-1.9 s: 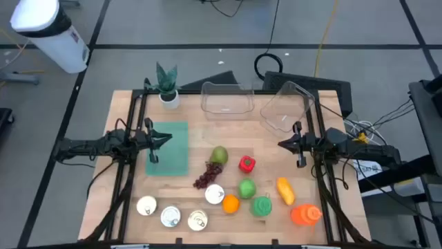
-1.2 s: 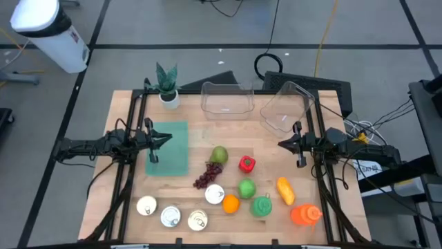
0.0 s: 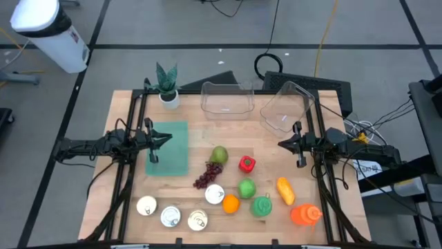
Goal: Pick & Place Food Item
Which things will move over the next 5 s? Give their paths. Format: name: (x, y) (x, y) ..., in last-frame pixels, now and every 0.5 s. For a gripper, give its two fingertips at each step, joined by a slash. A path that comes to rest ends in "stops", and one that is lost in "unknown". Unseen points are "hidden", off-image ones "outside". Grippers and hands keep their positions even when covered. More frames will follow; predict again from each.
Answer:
robot's right gripper: (278, 144)/(278, 144) (278, 144)/(278, 144) (278, 144)/(278, 144) (278, 144)/(278, 144) (278, 144)/(278, 144) (278, 144)/(278, 144) (283, 137)/(283, 137) (285, 139)/(285, 139) (302, 163)/(297, 155) (274, 203)/(265, 184) (294, 198)/(296, 184)

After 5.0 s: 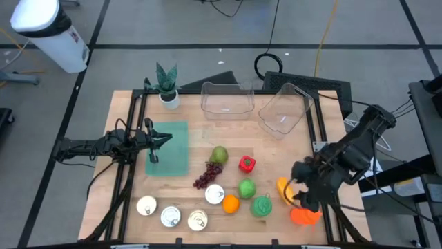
orange squeeze bottle: (305, 214) (305, 214) (305, 214) (306, 215) (307, 215) (309, 216) (305, 210) (294, 195) (283, 181) (276, 152) (273, 117)
robot's right gripper: (294, 198)/(296, 184) (313, 202)/(321, 192) (307, 214)/(316, 204) (307, 218)/(315, 207) (307, 220)/(315, 208) (314, 220)/(319, 210) (315, 219)/(320, 210) (317, 213)/(322, 205) (304, 191)/(306, 181) (291, 161)/(293, 149) (290, 134)/(296, 123)

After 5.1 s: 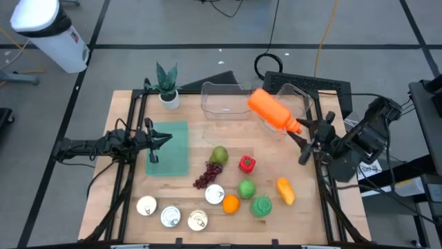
orange squeeze bottle: (274, 111) (262, 77) (277, 54) (294, 85) (285, 111) (285, 114) (281, 117) stops
robot's right gripper: (288, 129)/(295, 119) (274, 99)/(284, 90) (284, 73)/(294, 67) (300, 96)/(309, 92) (293, 116)/(300, 110) (290, 116)/(296, 110) (287, 117)/(293, 110) (280, 113)/(289, 105) (292, 117)/(302, 110) (287, 120)/(293, 112) (282, 165)/(271, 150)

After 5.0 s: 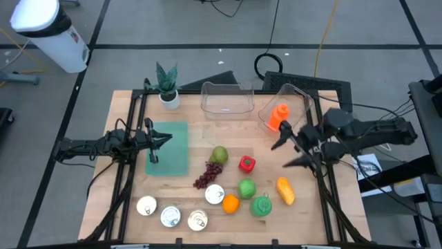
green squeeze bottle: (261, 206) (261, 206) (261, 206) (261, 206) (261, 206) (259, 199) (257, 191) (255, 183) (275, 136) (296, 90) (303, 81)
robot's right gripper: (282, 165)/(271, 150) (292, 212)/(278, 197) (265, 211)/(258, 194) (267, 214)/(261, 198) (266, 214)/(260, 198) (266, 213)/(261, 198) (265, 211)/(260, 200) (266, 187)/(264, 173) (269, 119)/(275, 108) (291, 77)/(302, 70) (302, 81)/(313, 77)

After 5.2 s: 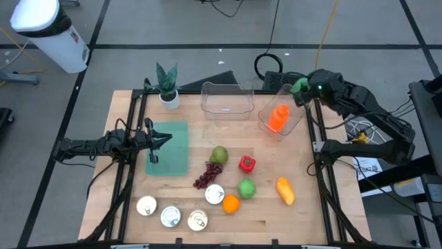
green squeeze bottle: (302, 88) (300, 98) (298, 105) stops
robot's right gripper: (302, 85)/(312, 81) (298, 95)/(307, 91) (296, 101)/(305, 97) (297, 102)/(305, 99) (296, 103)/(305, 100) (295, 99)/(307, 94) (293, 98)/(301, 93) (307, 128)/(300, 115) (310, 155)/(296, 141) (271, 191)/(261, 175) (270, 189)/(274, 175)

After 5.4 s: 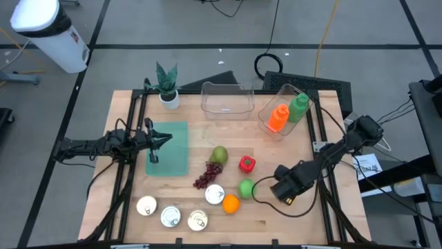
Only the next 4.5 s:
yellow bread roll: (285, 191) (281, 195) (278, 199) (279, 198) (277, 194) (269, 189) (260, 183) (247, 168) (232, 142) (224, 110)
robot's right gripper: (291, 189)/(298, 178) (291, 194)/(298, 184) (274, 210)/(274, 197) (279, 209)/(275, 196) (283, 206)/(280, 194) (280, 206)/(278, 195) (260, 197)/(258, 187) (240, 176)/(237, 164) (224, 149)/(225, 138) (215, 111)/(219, 102)

